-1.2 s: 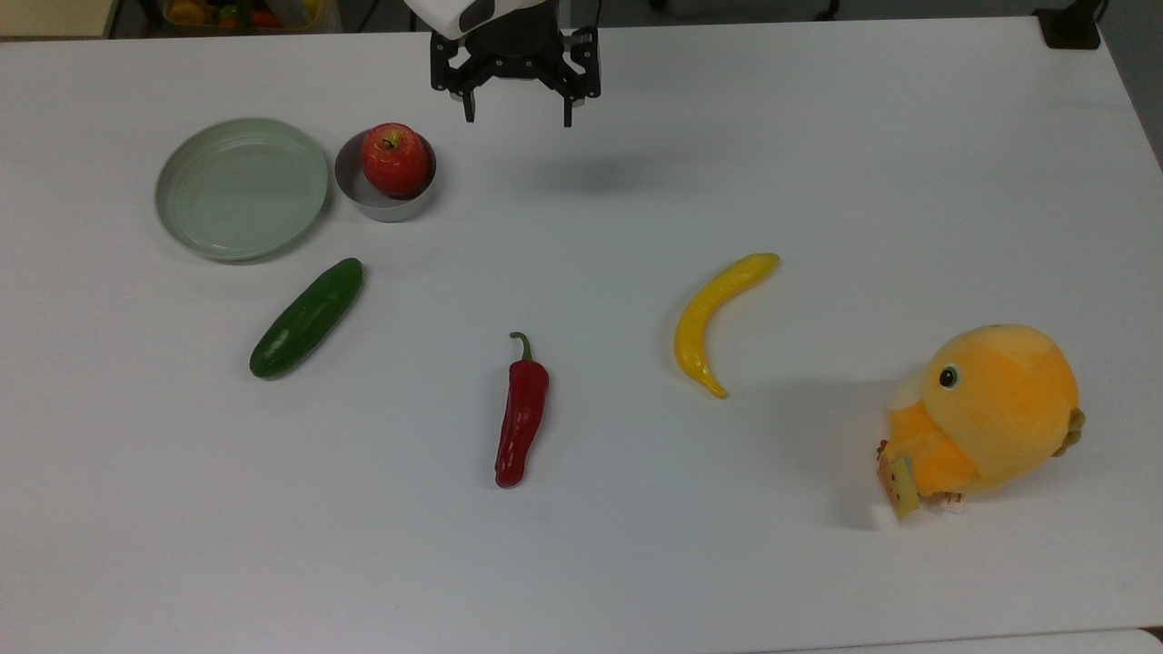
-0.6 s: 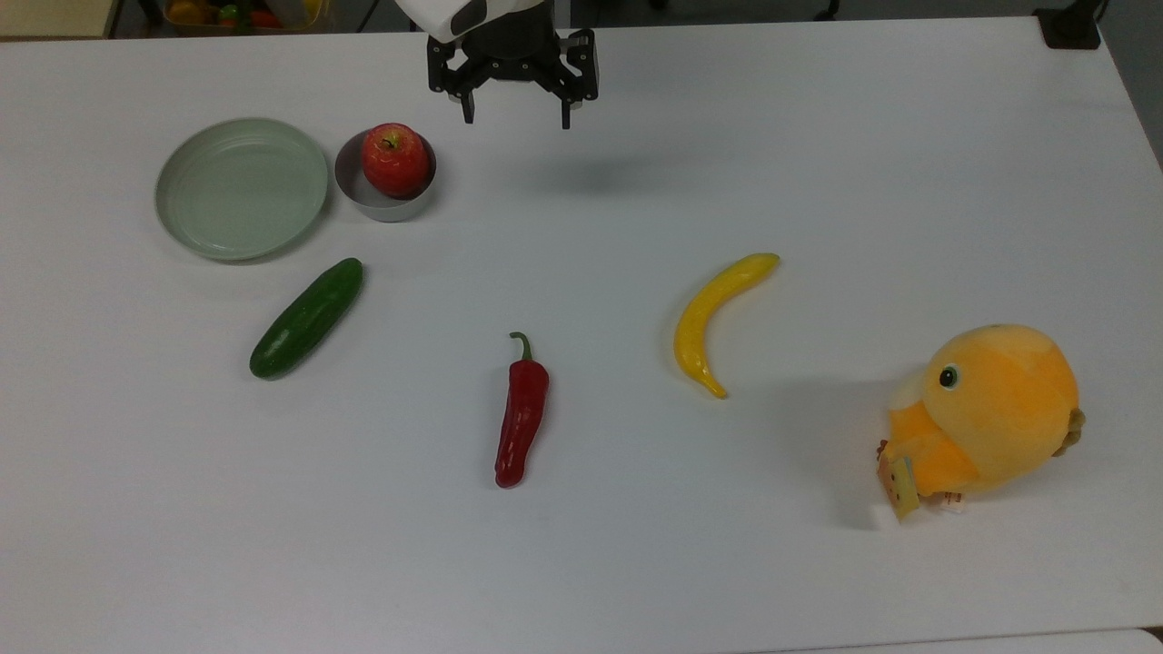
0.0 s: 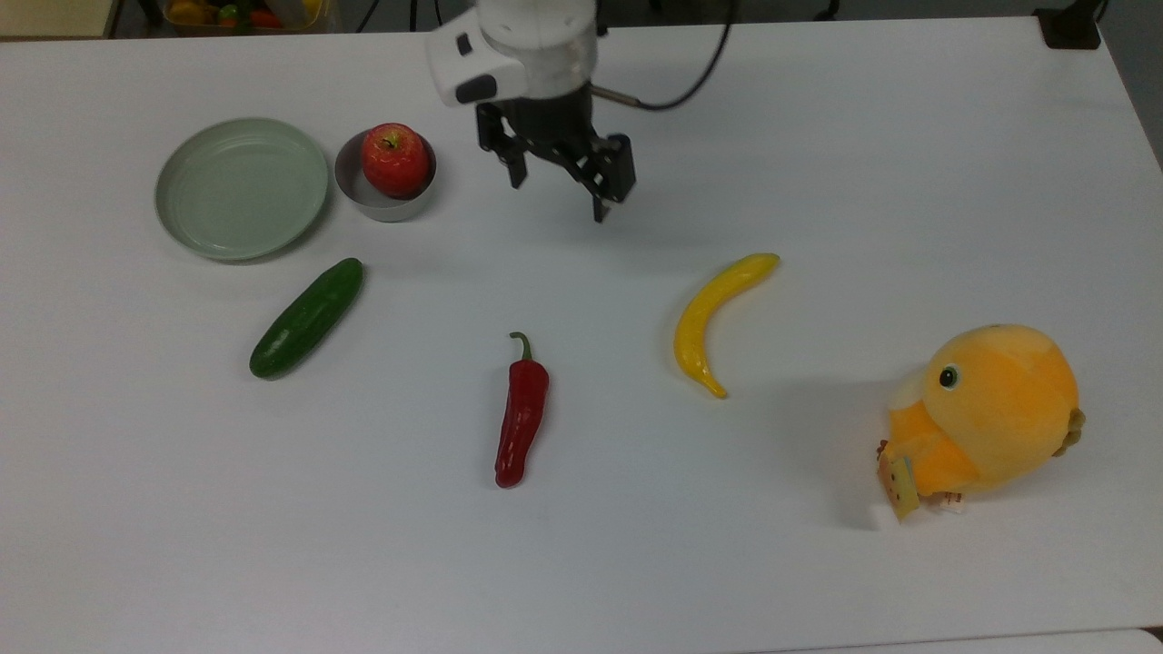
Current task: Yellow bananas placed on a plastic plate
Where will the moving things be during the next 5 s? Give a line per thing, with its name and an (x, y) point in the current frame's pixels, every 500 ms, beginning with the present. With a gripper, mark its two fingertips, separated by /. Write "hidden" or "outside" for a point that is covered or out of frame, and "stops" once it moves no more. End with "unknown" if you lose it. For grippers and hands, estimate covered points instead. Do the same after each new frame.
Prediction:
yellow banana: (710, 314) (710, 314) (710, 314) (701, 321) (688, 328) (546, 299) (412, 218) (287, 197) (234, 189) stops
gripper: (520, 181)/(596, 211) (617, 252)/(681, 296) (657, 283)/(719, 327) (670, 313)/(702, 336) (662, 327)/(681, 341) (523, 309)/(546, 320) (382, 229)/(407, 236) (215, 214)/(243, 220) (206, 199)/(234, 200) (173, 189)/(254, 193) (251, 200)/(330, 225)

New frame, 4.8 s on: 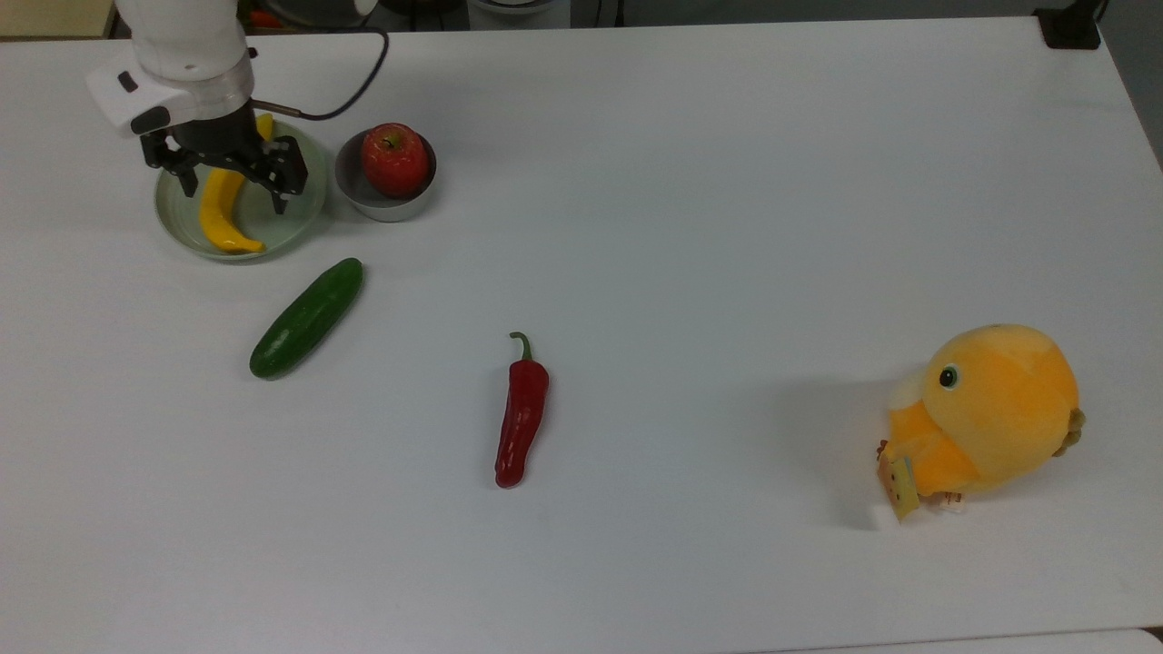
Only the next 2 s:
gripper: (194, 191)/(276, 207) (355, 191)/(435, 215) (518, 166)/(604, 178) (500, 152)/(586, 153) (502, 148)/(588, 147)

